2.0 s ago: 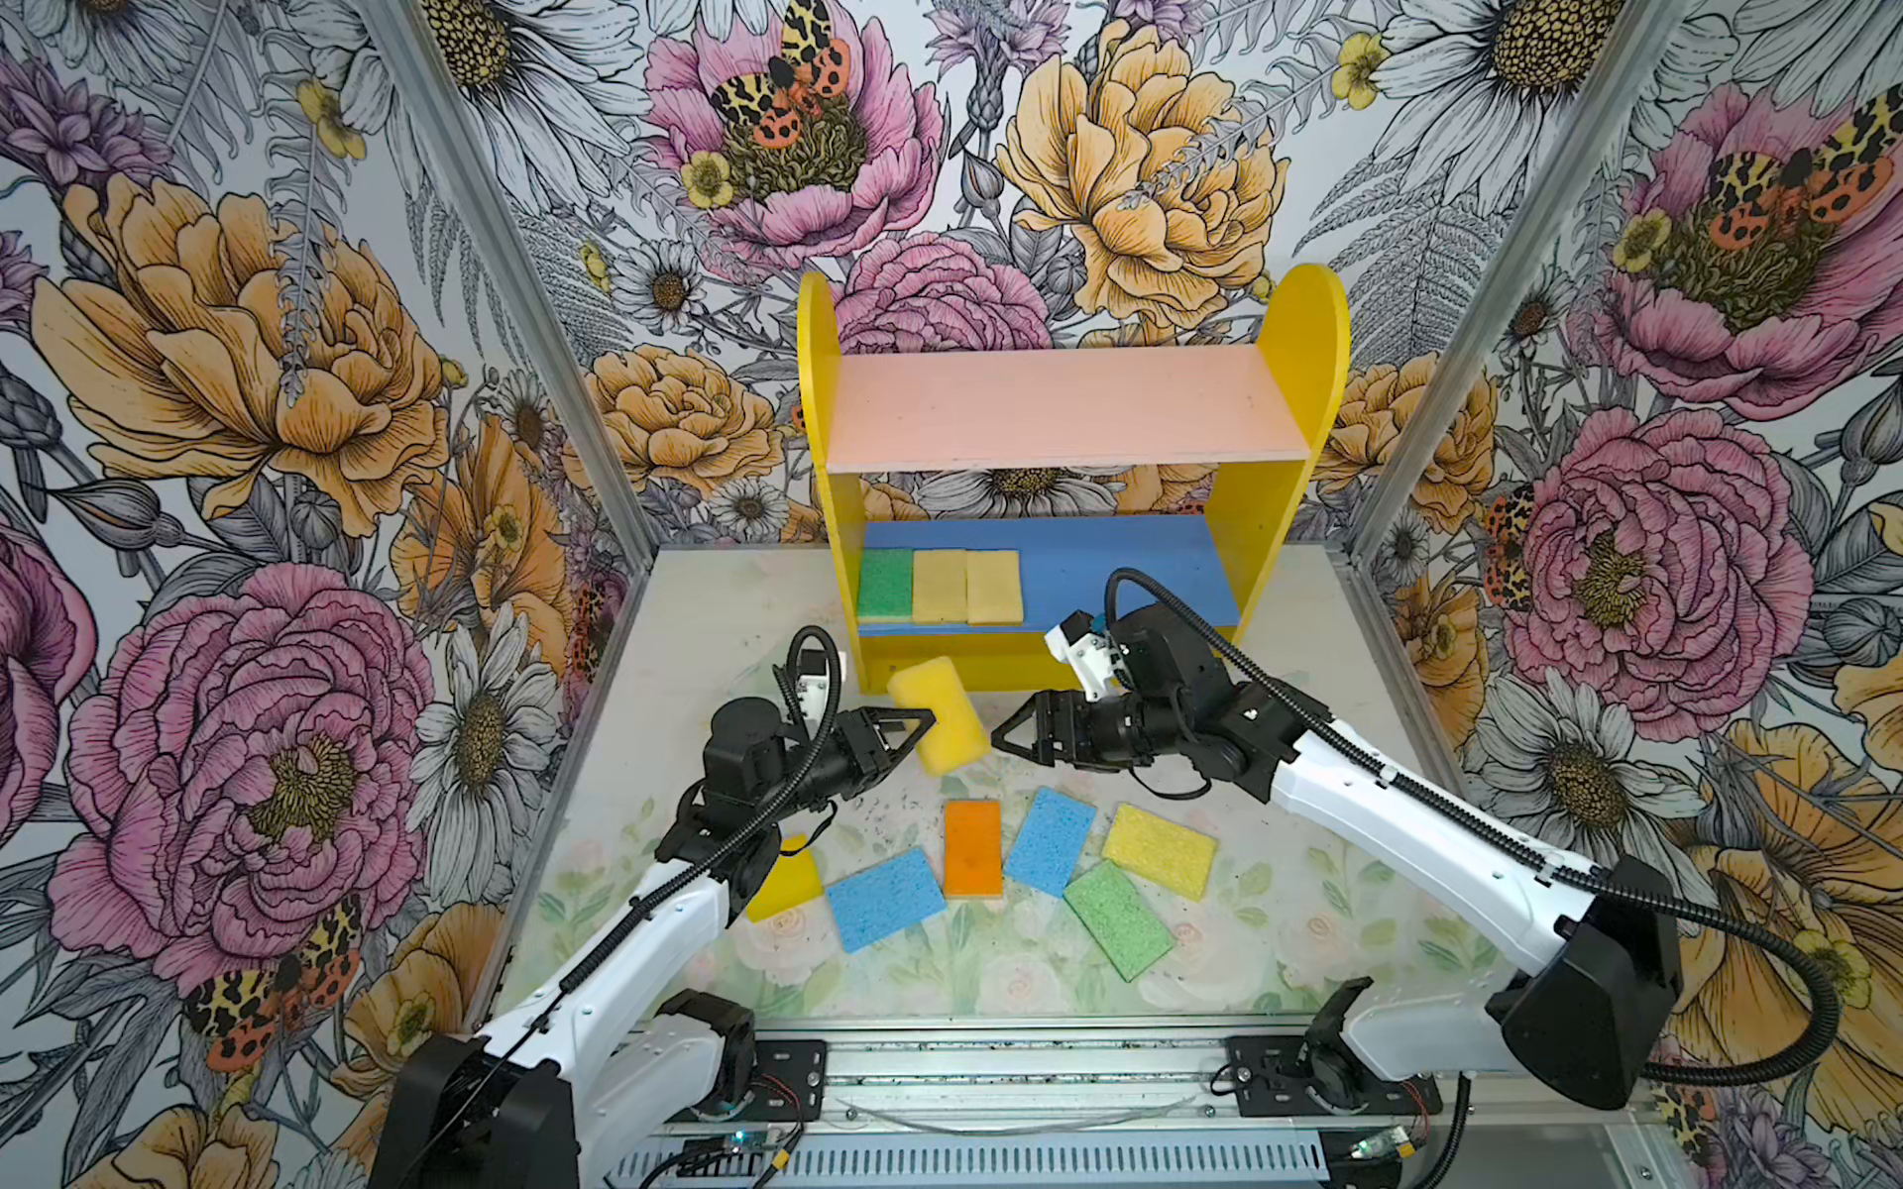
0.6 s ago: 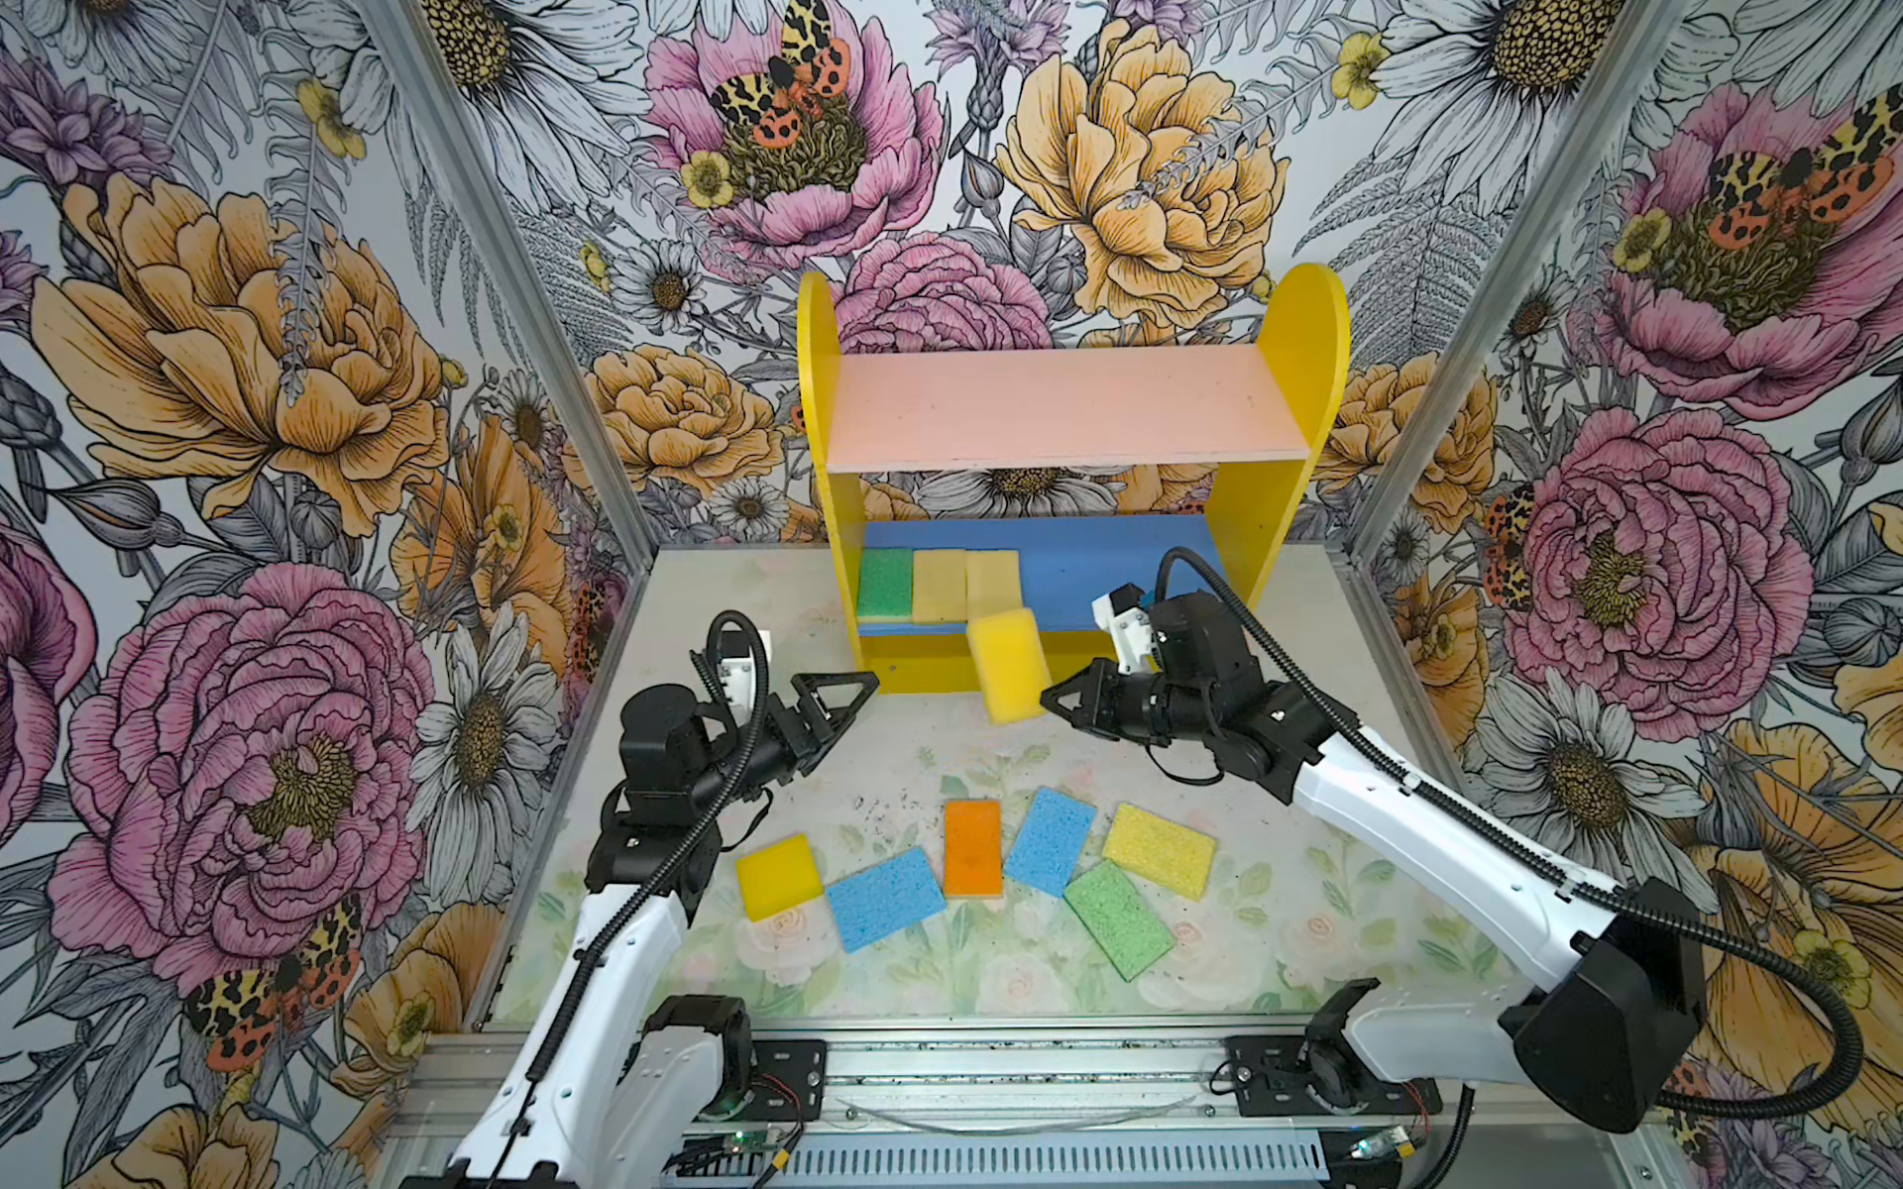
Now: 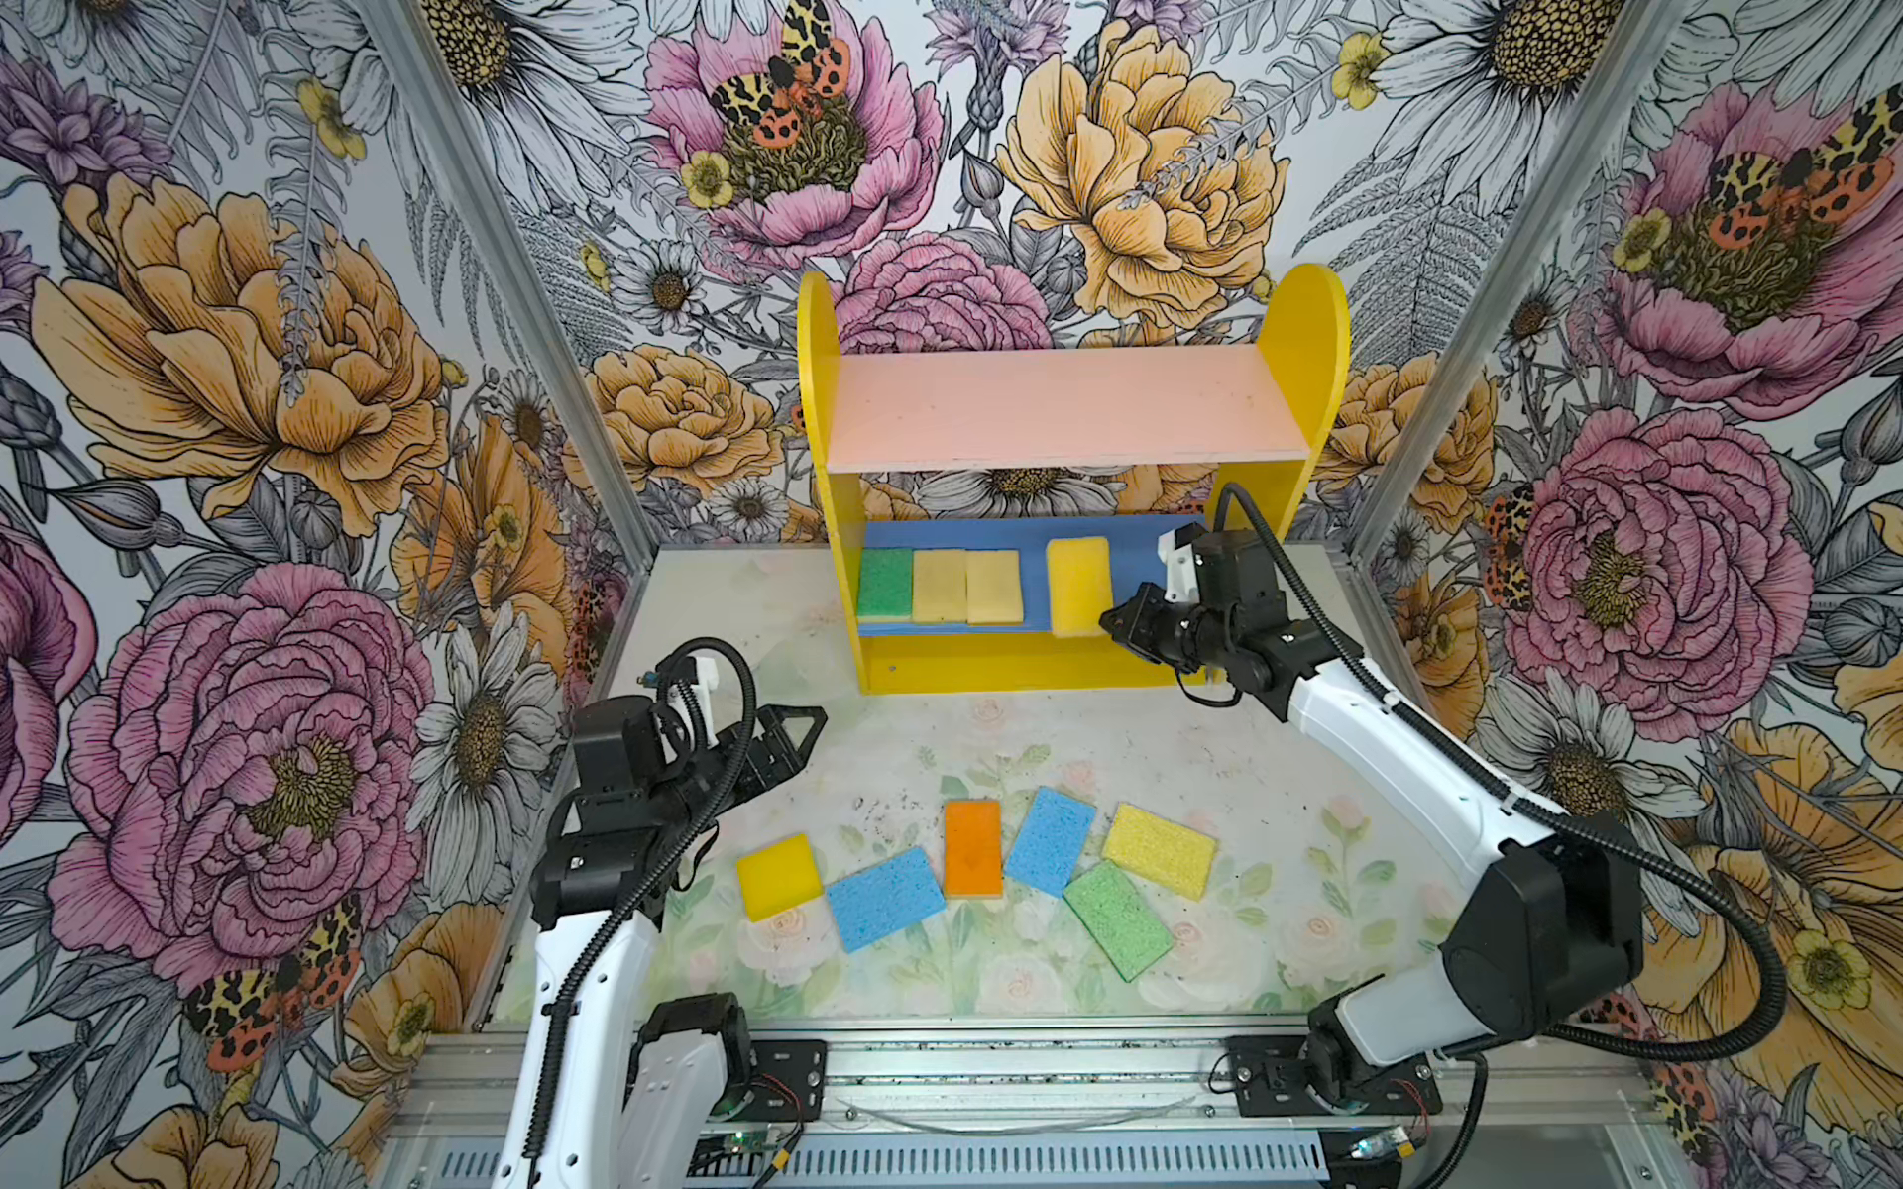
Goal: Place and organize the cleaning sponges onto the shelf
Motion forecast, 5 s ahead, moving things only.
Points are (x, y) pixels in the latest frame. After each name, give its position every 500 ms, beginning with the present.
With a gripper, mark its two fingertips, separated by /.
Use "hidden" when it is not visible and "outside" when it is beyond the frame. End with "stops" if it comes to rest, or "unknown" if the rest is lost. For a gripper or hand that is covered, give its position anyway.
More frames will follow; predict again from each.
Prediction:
robot's left gripper: (770, 745)/(822, 714) (771, 754)/(824, 723) (773, 755)/(827, 724) (775, 756)/(829, 725) (775, 756)/(829, 725) (776, 755)/(832, 726) (776, 755)/(832, 726) (781, 757)/(836, 729) (821, 771)/(878, 749) (854, 788)/(912, 775) (852, 789)/(911, 776)
robot's right gripper: (1102, 619)/(1103, 620) (1082, 609)/(1082, 609) (1071, 605)/(1079, 610) (1062, 600)/(1089, 616) (1077, 642)/(1092, 651) (1057, 650)/(1063, 654) (1054, 627)/(1059, 631) (1056, 644)/(1065, 652) (1068, 754)/(1108, 768) (1054, 823)/(1098, 832) (1081, 821)/(1129, 833)

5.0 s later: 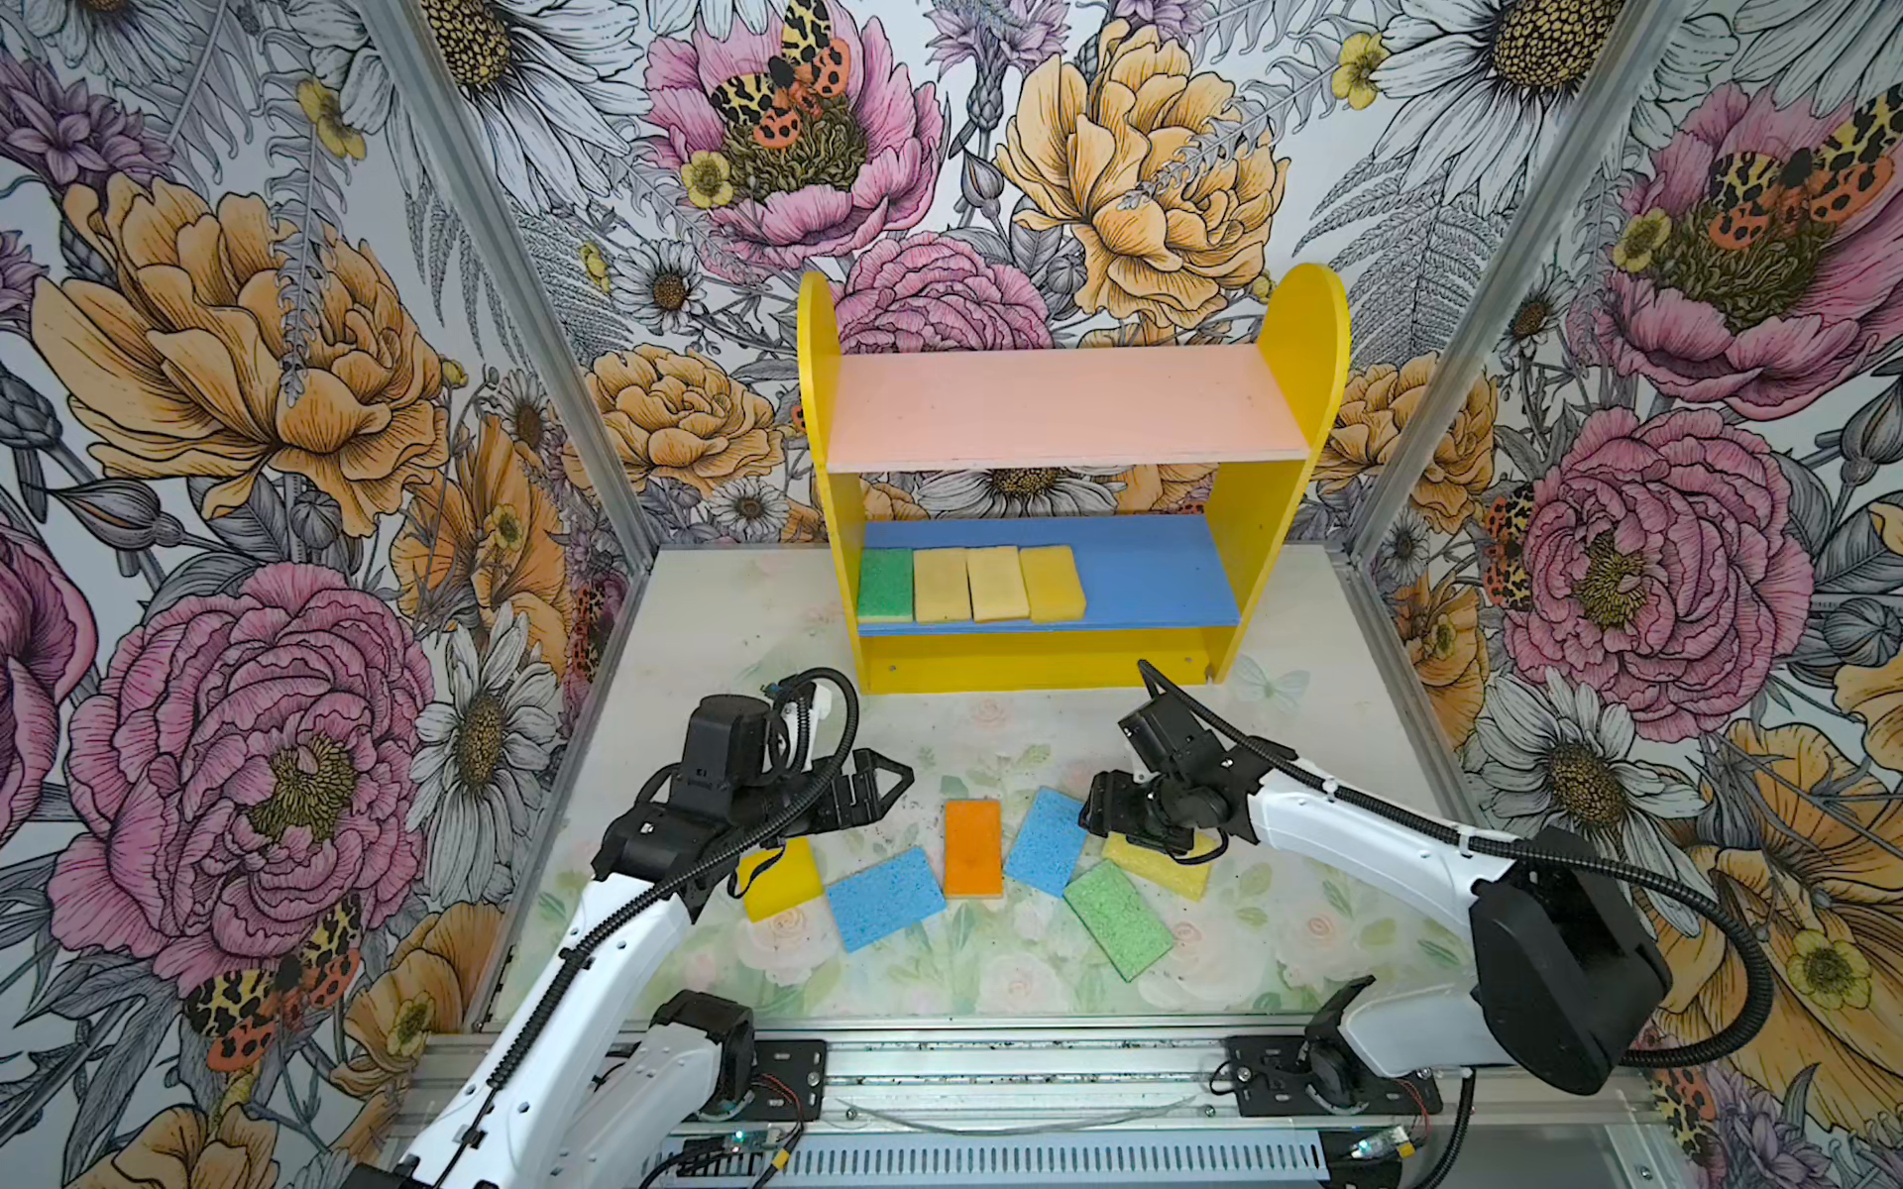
blue sponge: (1050, 841) (1050, 841) (1047, 841) (1037, 836) (1019, 812) (999, 783) (993, 766) (978, 733) (975, 719) (980, 717) (1093, 674)
robot's left gripper: (852, 789)/(911, 776) (856, 792)/(916, 781) (855, 791)/(916, 781) (856, 792)/(917, 784) (893, 784)/(938, 764) (949, 770)/(977, 753) (977, 741)/(978, 740) (950, 704)/(951, 703) (953, 695)/(953, 694) (957, 694)/(957, 693) (857, 679)/(887, 645)
robot's right gripper: (1081, 821)/(1129, 833) (1054, 827)/(1099, 838) (1048, 831)/(1088, 842) (1056, 831)/(1066, 833) (1063, 766)/(1064, 767) (1022, 750)/(1022, 750) (1014, 744)/(1034, 748) (1034, 750)/(1069, 761) (1001, 765)/(1028, 771) (1011, 745)/(1017, 746) (1111, 709)/(1112, 709)

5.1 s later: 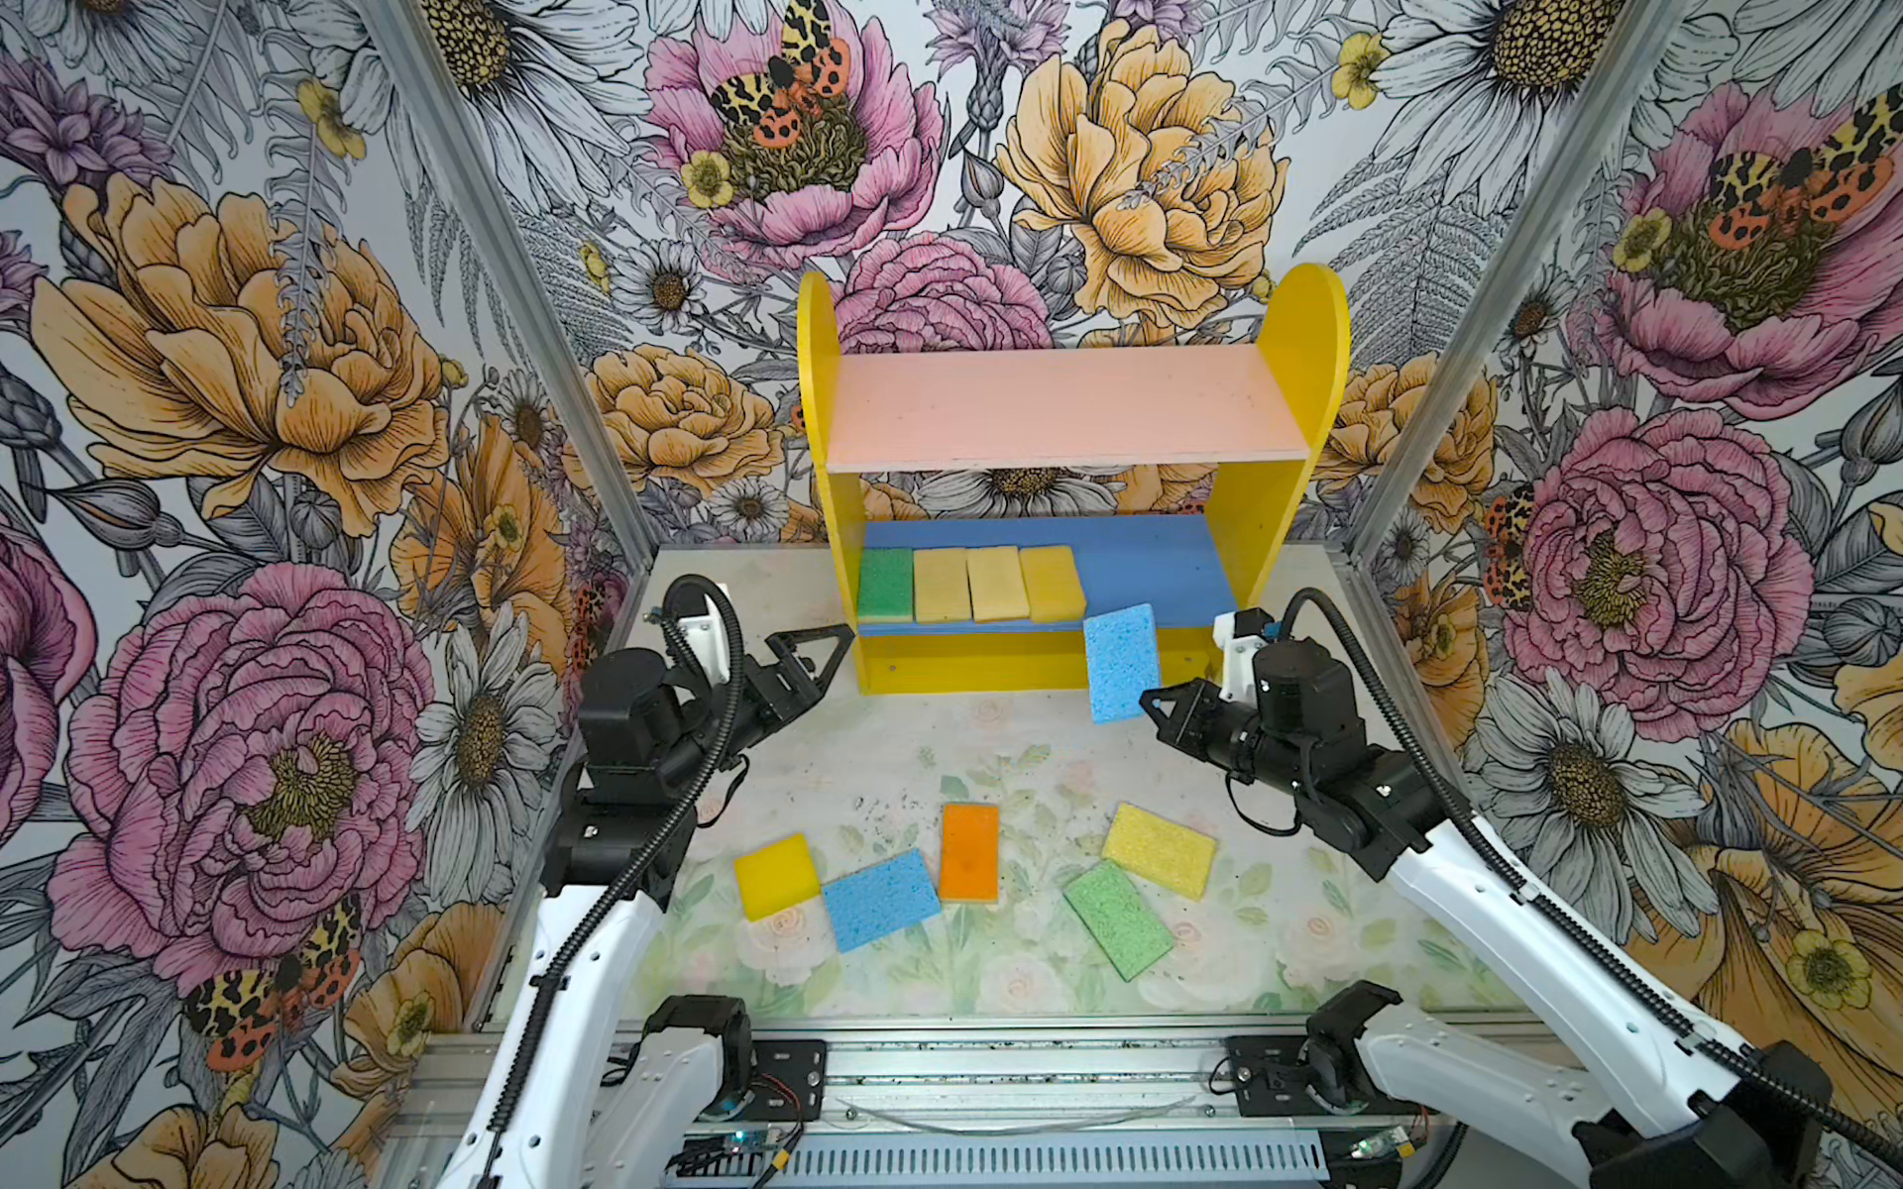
blue sponge: (1121, 663) (1148, 594) (1148, 583) (1136, 574) (1128, 573) (1116, 575) stops
robot's left gripper: (813, 663)/(850, 633) (763, 744)/(816, 713) (769, 750)/(824, 722) (776, 752)/(833, 726) stops
robot's right gripper: (1142, 698)/(1143, 699) (1168, 627)/(1170, 628) (1163, 611)/(1165, 611) (1155, 595)/(1157, 595) (1145, 599)/(1146, 599) (1138, 595)/(1140, 596) (1128, 594)/(1130, 595) (1118, 592)/(1133, 600) (1117, 590)/(1147, 605) (1127, 593)/(1160, 608) (1105, 667)/(1141, 679)

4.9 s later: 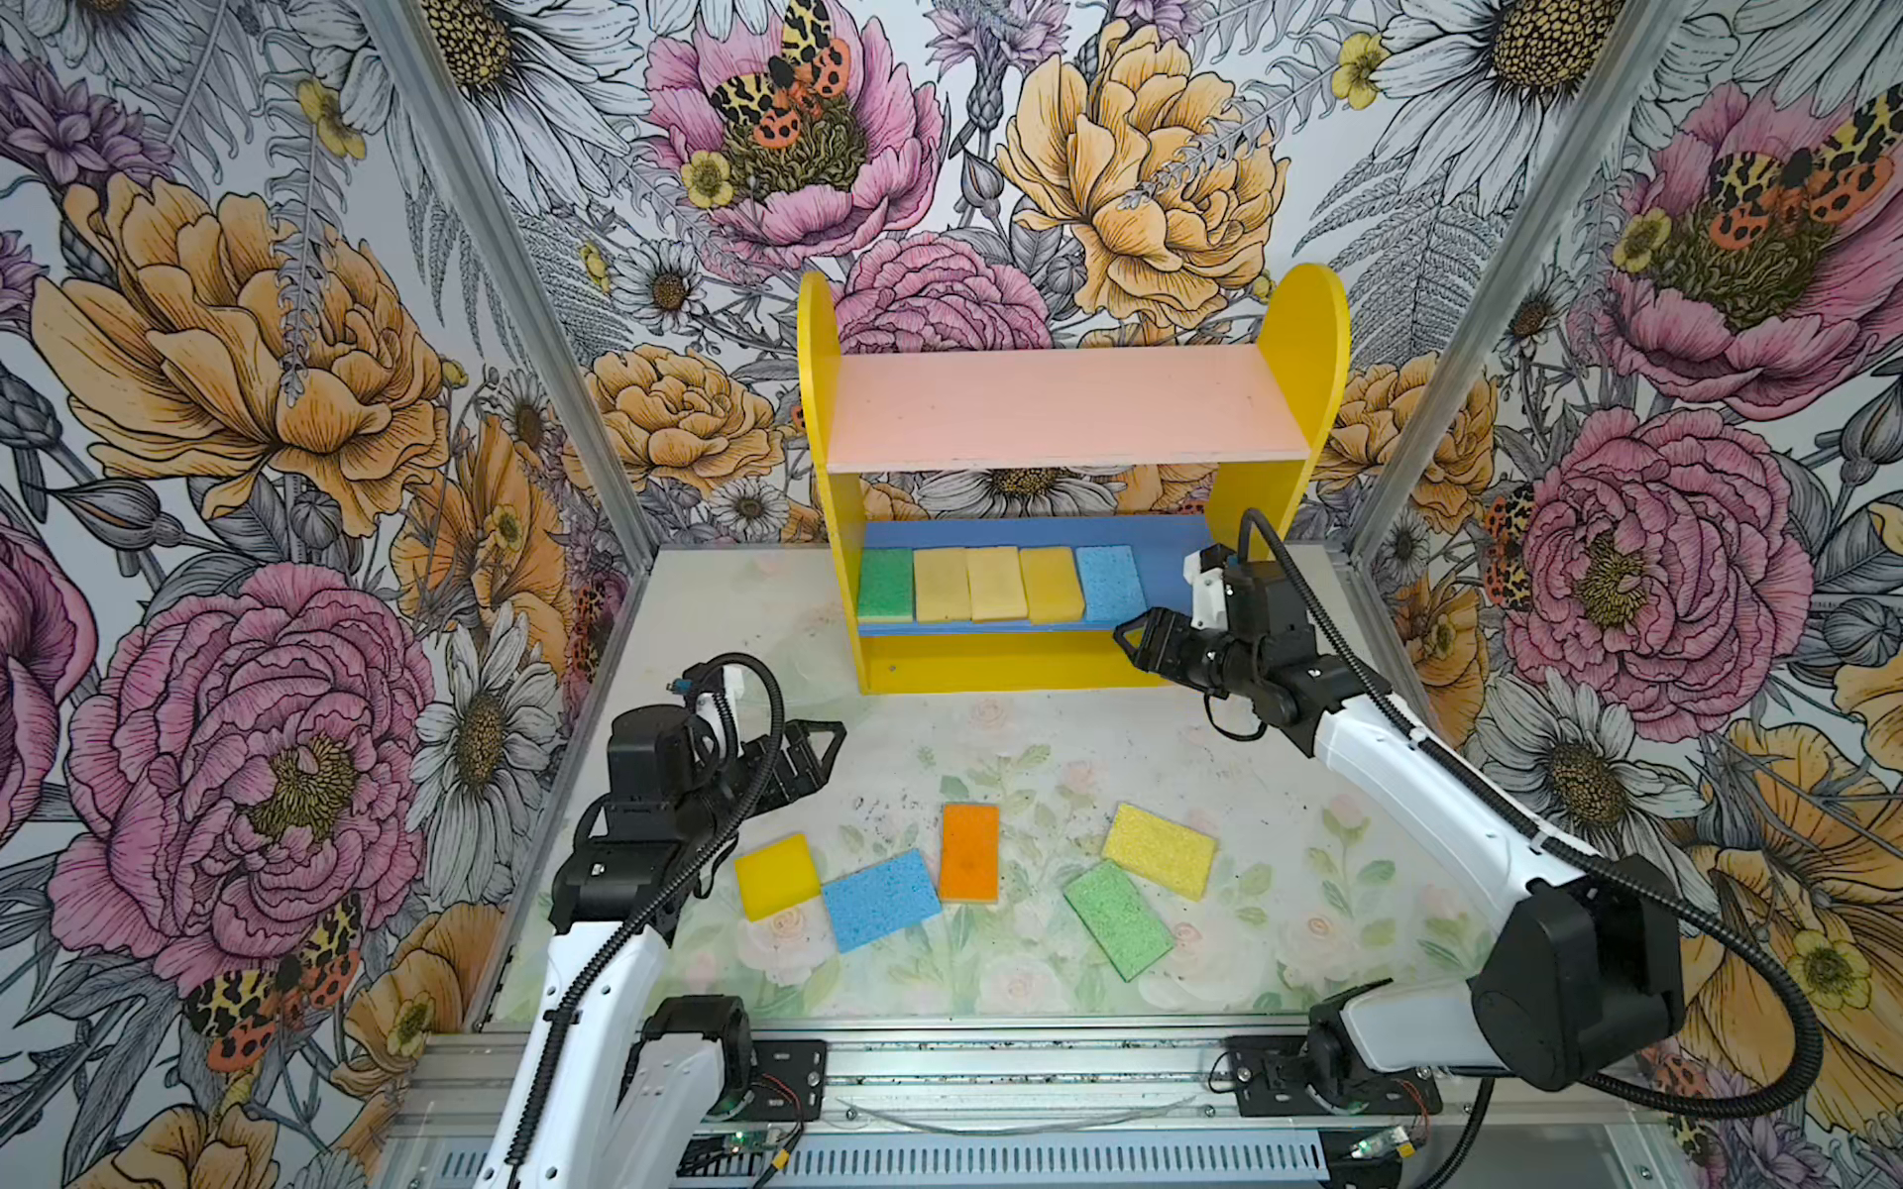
orange sponge: (969, 853) (969, 853) (969, 853) (968, 853) (972, 832) (1000, 779) (972, 763) (921, 779) (904, 767) stops
robot's left gripper: (784, 753)/(842, 730) (817, 767)/(876, 746) (844, 779)/(904, 765) (844, 779)/(904, 766) (860, 786)/(914, 765) (907, 793)/(941, 763) (922, 787)/(953, 758) (933, 763)/(937, 758) (913, 746)/(916, 742) stops
robot's right gripper: (1116, 633)/(1151, 646) (1031, 812)/(1070, 819) (973, 873)/(1008, 873) (981, 879)/(998, 879) (1000, 859)/(1001, 859) (1044, 788)/(1045, 788) (991, 791)/(992, 791) (954, 810)/(964, 809) (941, 802)/(961, 803) (927, 796)/(938, 798) (932, 803)/(944, 805)

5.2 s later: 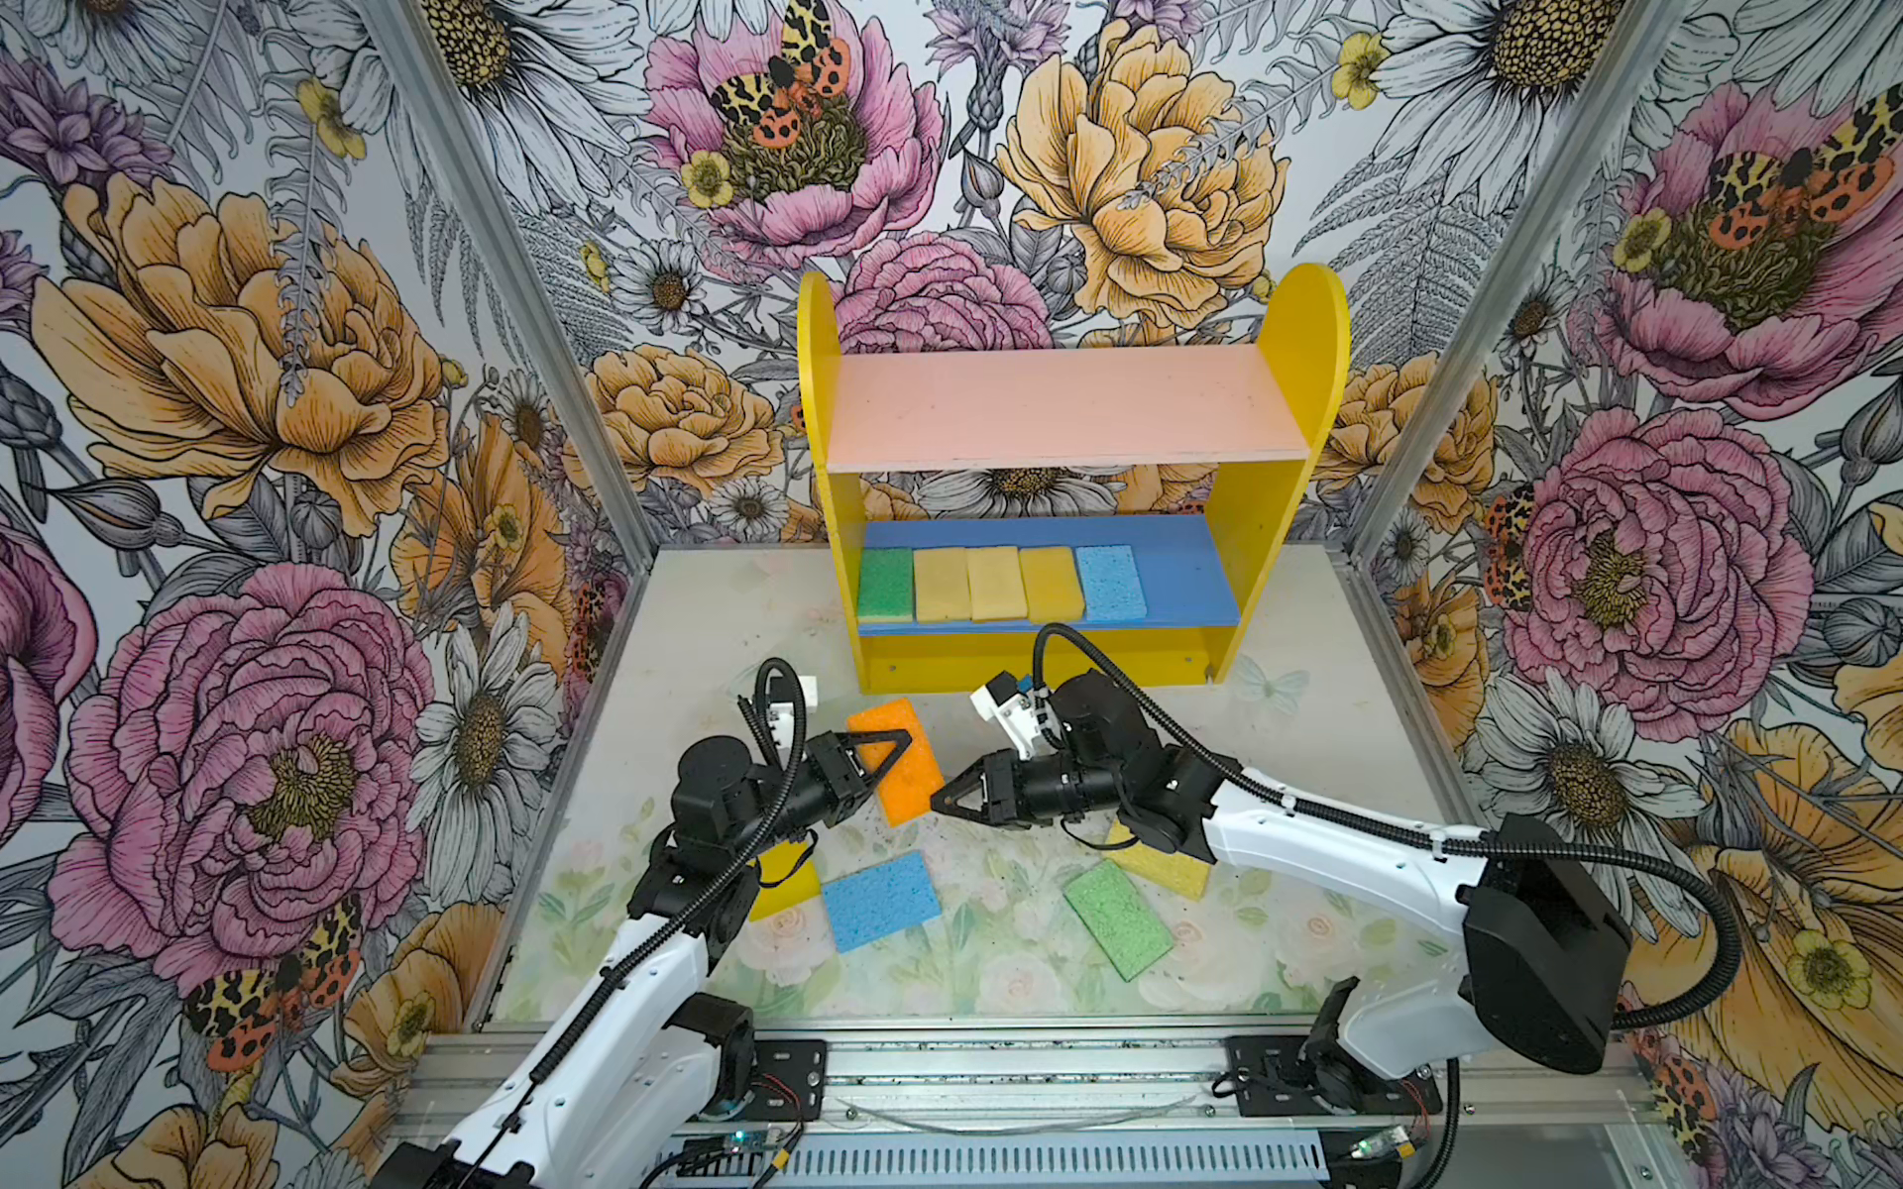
orange sponge: (898, 764) (909, 716) (935, 597) (914, 438) (889, 392) (874, 387) stops
robot's left gripper: (906, 742)/(909, 737) (906, 743)/(910, 736) (830, 712)/(857, 689) (784, 741)/(844, 725) (778, 751)/(843, 738) (779, 751)/(843, 738) (779, 752)/(844, 738) (794, 759)/(858, 744) (840, 846)/(909, 818) (846, 937)/(930, 912) (824, 945)/(893, 896)
robot's right gripper: (932, 802)/(943, 804) (937, 801)/(938, 801) (968, 701)/(969, 701) (945, 489)/(946, 490) (902, 441)/(902, 442) (898, 432)/(909, 443) (888, 430)/(906, 446) (935, 530)/(964, 544) (1021, 750)/(1061, 761) (1030, 805)/(1072, 809) (1043, 825)/(1084, 828)

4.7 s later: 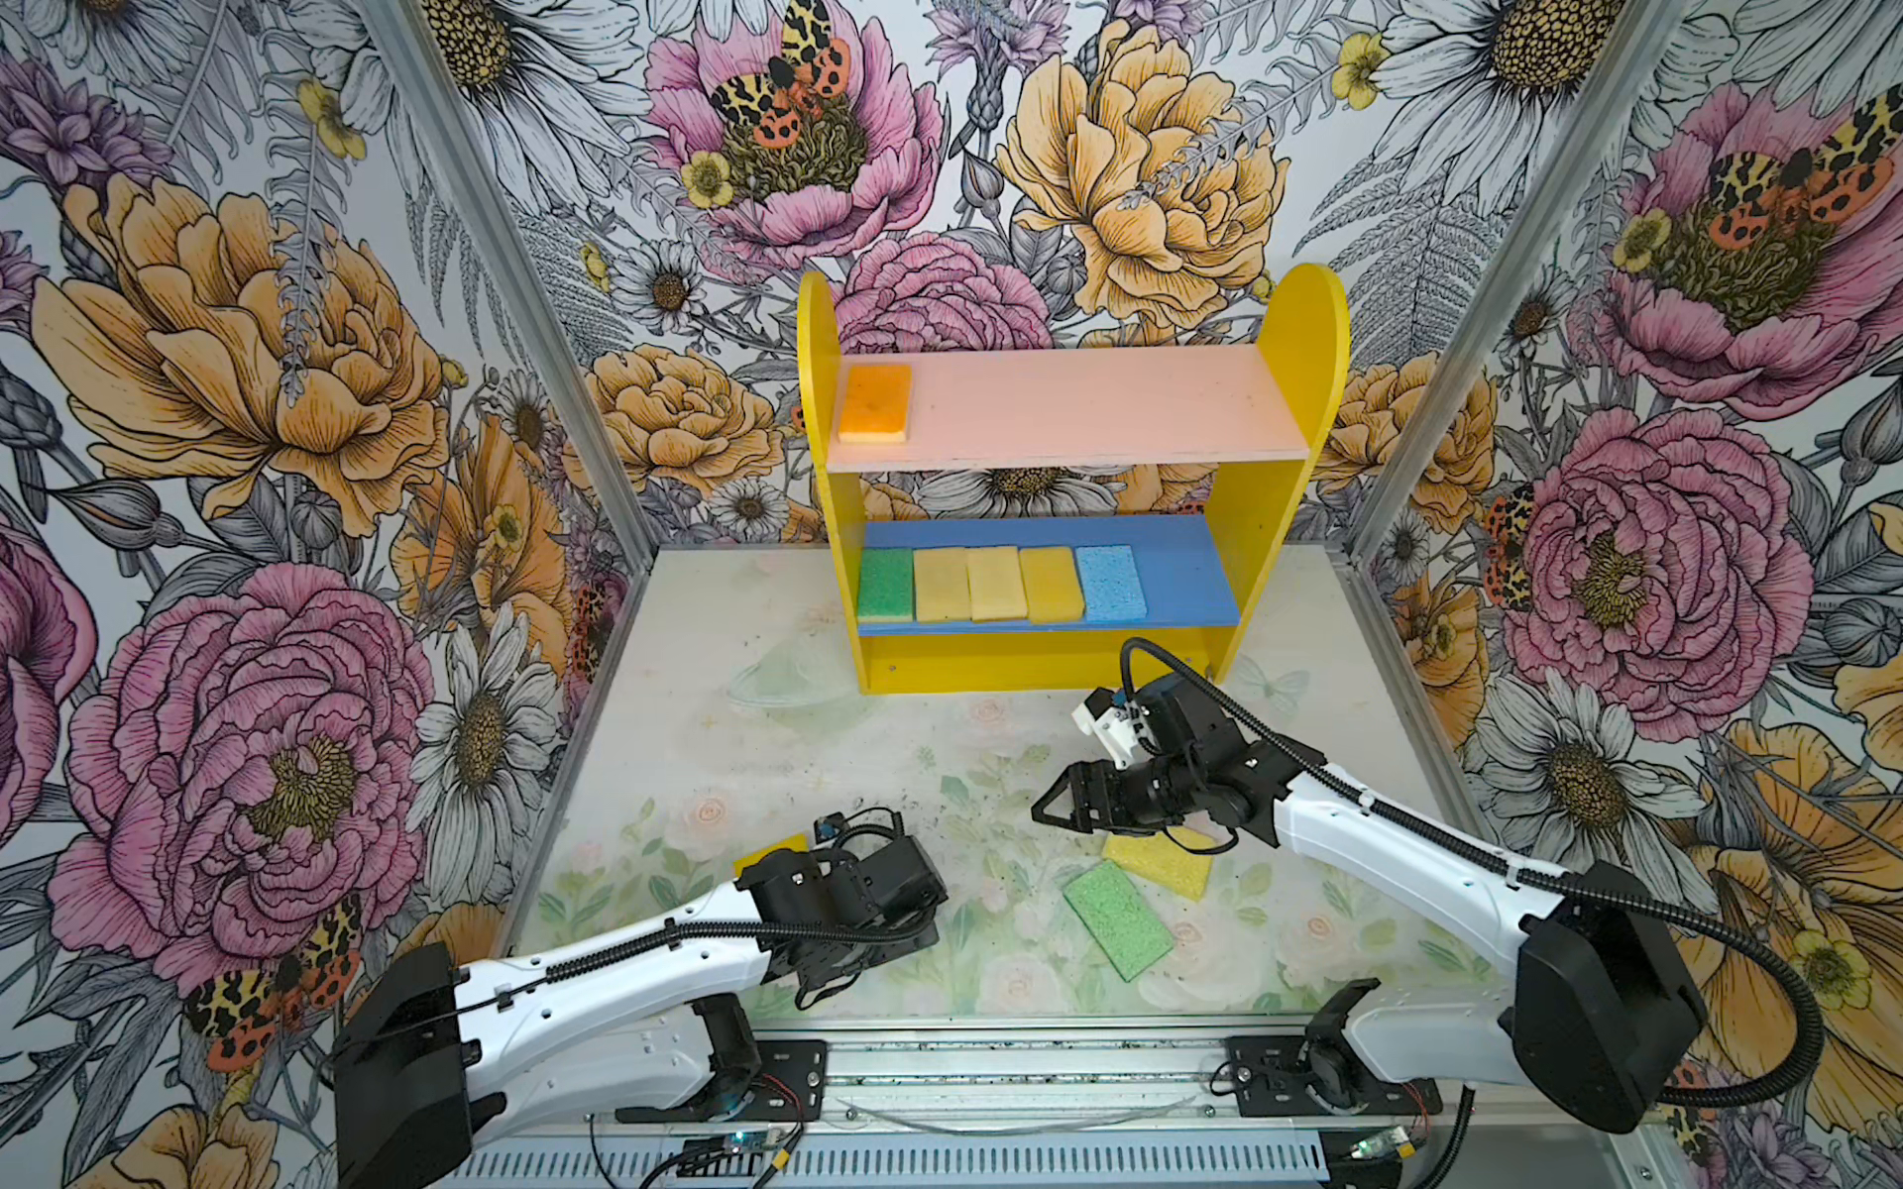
blue sponge: hidden (883, 901) (917, 874) (940, 858) stops
robot's left gripper: (838, 950)/(919, 918) (818, 953)/(883, 899) (868, 923)/(928, 875) (918, 863)/(976, 826) (899, 842)/(941, 826) (909, 864)/(954, 855) (902, 842)/(954, 828) (907, 861)/(957, 852) (915, 872)/(962, 866) (902, 844)/(955, 831) (901, 863)/(951, 853)
robot's right gripper: (1035, 813)/(1076, 817) (1046, 820)/(1087, 823) (1042, 796)/(1083, 804) (1049, 774)/(1093, 790) (1037, 781)/(1082, 798) stops

